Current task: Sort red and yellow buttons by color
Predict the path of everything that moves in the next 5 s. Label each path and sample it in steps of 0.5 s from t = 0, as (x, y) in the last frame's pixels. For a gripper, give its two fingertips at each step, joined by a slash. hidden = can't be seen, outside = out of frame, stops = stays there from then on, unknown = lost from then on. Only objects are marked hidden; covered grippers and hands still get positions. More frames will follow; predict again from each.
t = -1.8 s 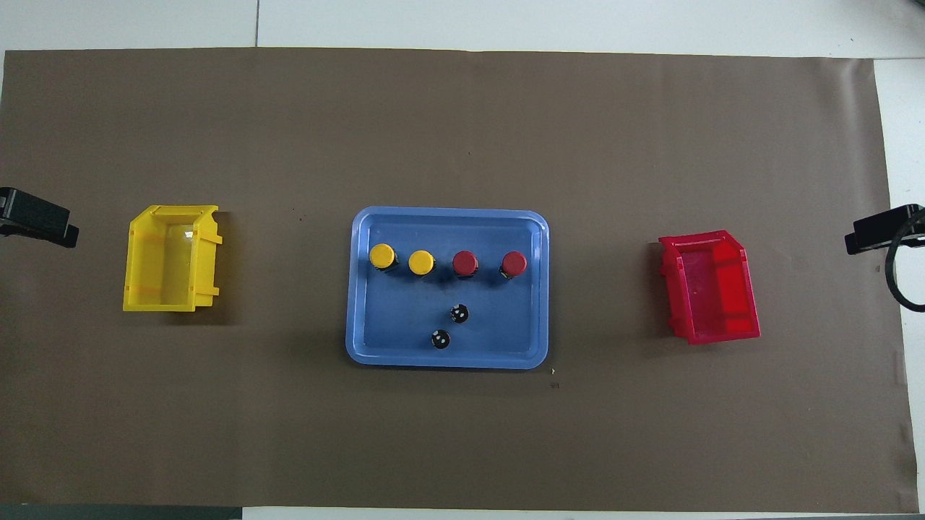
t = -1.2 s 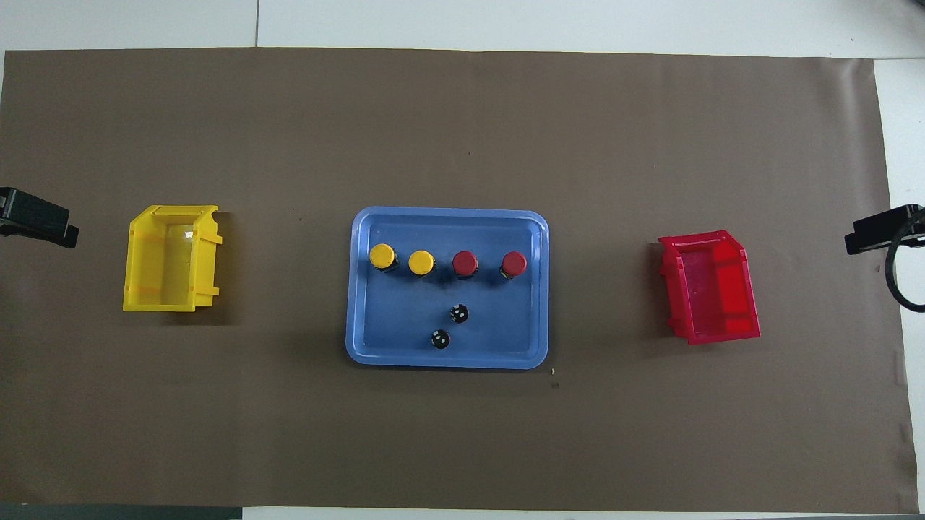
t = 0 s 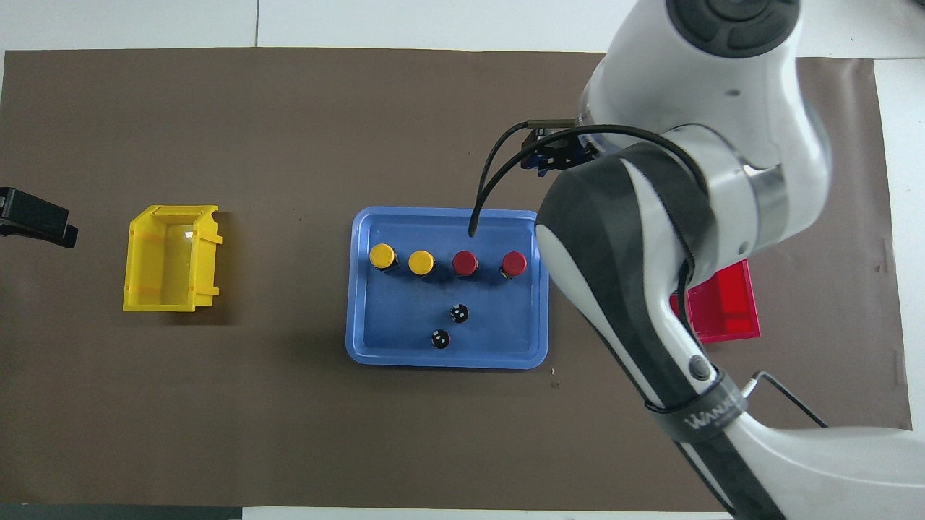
red button: (513, 264) hidden (513, 264) (513, 264) hidden (513, 259) (602, 240) (703, 241) (717, 274) (713, 294) (712, 302)
yellow button: (382, 257) (382, 257) (382, 257) (382, 257) (382, 257) (382, 257) (382, 257) (382, 257) (382, 257) (382, 257) (353, 248)
robot's left gripper: (66, 236)/outside (46, 243)/outside (44, 250)/outside (45, 252)/outside (46, 250)/outside (55, 234)/outside (271, 228)/(213, 245) (377, 240)/(332, 258) (391, 238)/(348, 257) (398, 246)/(358, 264) (389, 251)/(368, 262)
robot's right gripper: (622, 169)/(551, 166) (549, 221)/(492, 219) (543, 244)/(495, 243) (536, 253)/(493, 252) (532, 259)/(492, 260) (525, 260)/(501, 260) (604, 215)/(577, 215) (736, 237)/(709, 239) (736, 262)/(712, 266) (732, 280)/(708, 284) (727, 296)/(705, 300)

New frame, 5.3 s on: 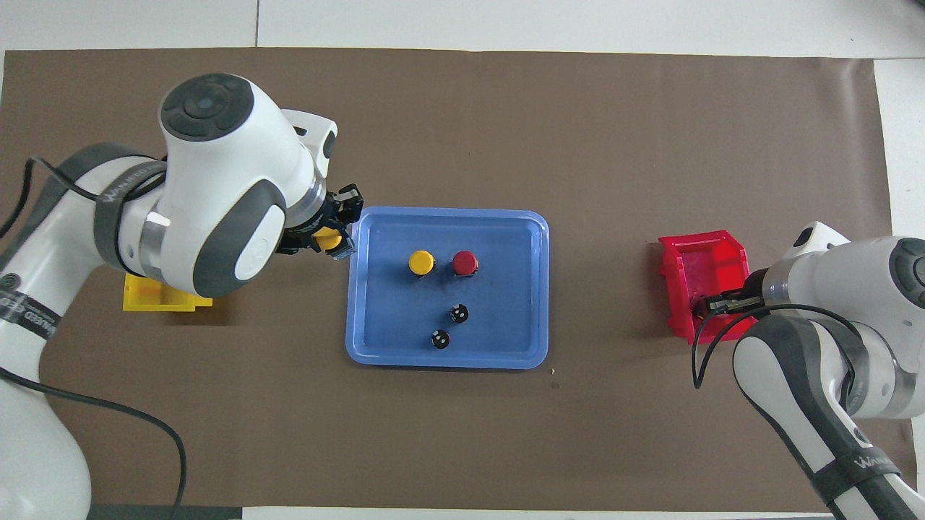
red button: (464, 263) (464, 263) (464, 263) (464, 263) (464, 263) hidden hidden (552, 213) (691, 230) (718, 259) (706, 266)
yellow button: (332, 241) (179, 238) (171, 250) (165, 264) (165, 276) (165, 276) (165, 276) hidden hidden (165, 276) (165, 276)
robot's left gripper: (339, 232)/(315, 244) (173, 230)/(145, 232) (151, 246)/(125, 247) (169, 261)/(144, 261) (167, 271)/(142, 271) (169, 269)/(138, 270) (159, 249)/(113, 253) (311, 226)/(254, 245) (414, 231)/(362, 251) (441, 239)/(392, 260) (438, 247)/(392, 266)
robot's right gripper: (728, 299)/(702, 304) (745, 262)/(709, 269) (558, 218)/(514, 217) (503, 234)/(461, 232) (481, 256)/(441, 256) (484, 260)/(445, 260) (476, 260)/(453, 260) (564, 206)/(537, 206) (732, 227)/(704, 231) (737, 251)/(712, 256) (722, 258)/(699, 263)

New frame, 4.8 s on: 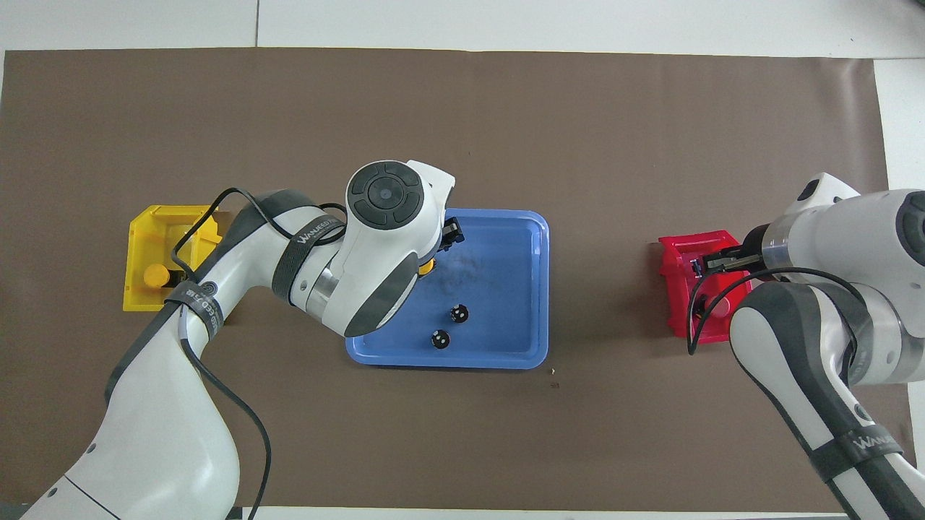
yellow button: (421, 263) (423, 264) (411, 250) (267, 221) (107, 204) (118, 208) (137, 225) (151, 231) (165, 233) stops
robot's left gripper: (440, 243)/(392, 263) (435, 251)/(399, 267) (429, 246)/(408, 258) (299, 209)/(273, 219) (112, 194)/(83, 197) (124, 200)/(97, 197) (141, 219)/(115, 214) (154, 226)/(129, 222) (170, 229)/(146, 225) (178, 232)/(154, 229) (175, 227)/(148, 224)
robot's right gripper: (728, 256)/(704, 261) (717, 260)/(694, 265) (713, 263)/(689, 268) (723, 259)/(688, 266) (770, 235)/(724, 244) (918, 230)/(840, 239) (908, 218)/(830, 229) (916, 215)/(837, 225) (918, 223)/(839, 234) outside/(848, 246) outside/(857, 246)

